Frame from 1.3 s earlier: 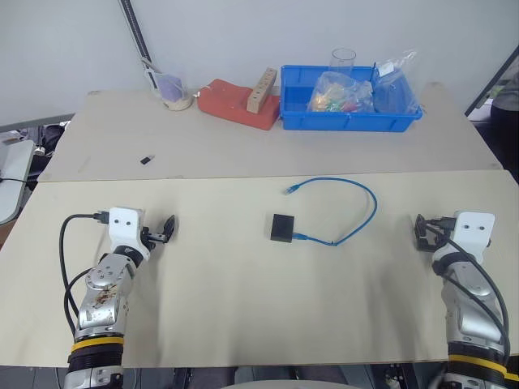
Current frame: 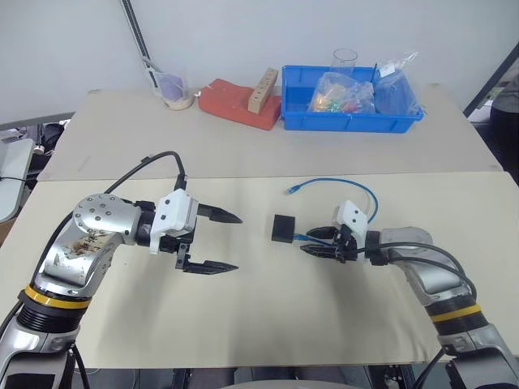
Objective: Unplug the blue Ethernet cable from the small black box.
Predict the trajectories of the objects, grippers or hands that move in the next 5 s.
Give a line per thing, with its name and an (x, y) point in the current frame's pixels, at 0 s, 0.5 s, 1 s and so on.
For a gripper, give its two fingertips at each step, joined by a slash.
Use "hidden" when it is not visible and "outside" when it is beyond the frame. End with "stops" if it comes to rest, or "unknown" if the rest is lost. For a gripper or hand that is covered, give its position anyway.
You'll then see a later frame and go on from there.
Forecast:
small black box: (282, 228) (282, 210) (273, 201) (268, 205) (270, 207) (270, 207) (271, 208) (267, 210) (259, 214) (252, 219) (233, 205)
blue Ethernet cable: (337, 209) (336, 197) (335, 191) (334, 194) (334, 195) (334, 195) (334, 195) (336, 197) (342, 202) (351, 205) (354, 207)
left gripper: (238, 267)/(242, 222) (246, 226)/(240, 200) (264, 207)/(256, 191) (274, 211)/(268, 197) (275, 211)/(268, 200) (274, 212)/(268, 199) (275, 212)/(269, 200) (272, 215)/(266, 202) (263, 218)/(258, 206) (256, 224)/(251, 211) (239, 208)/(233, 199)
right gripper: (300, 247)/(306, 233) (302, 221)/(306, 214) (298, 209)/(300, 202) (293, 220)/(293, 202) (290, 229)/(290, 210) (290, 218)/(292, 204) (289, 216)/(291, 203) (293, 223)/(295, 211) (309, 231)/(311, 223) (323, 236)/(324, 232) (303, 219)/(316, 197)

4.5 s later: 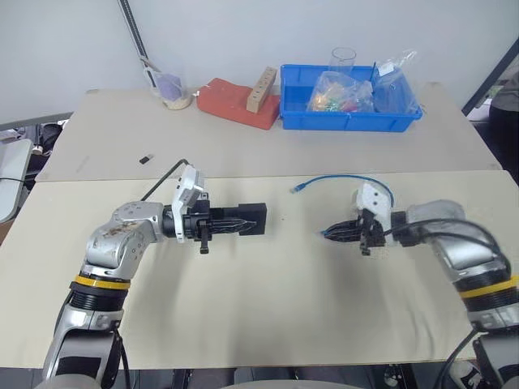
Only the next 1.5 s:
small black box: (252, 219) (233, 205) (224, 195) (223, 193)
left gripper: (256, 224)/(251, 211) (239, 208)/(233, 199) (228, 200)/(218, 192) (212, 218)/(190, 199)
right gripper: (323, 236)/(324, 232) (303, 219)/(316, 197) (296, 212)/(317, 180) (322, 220)/(344, 190)

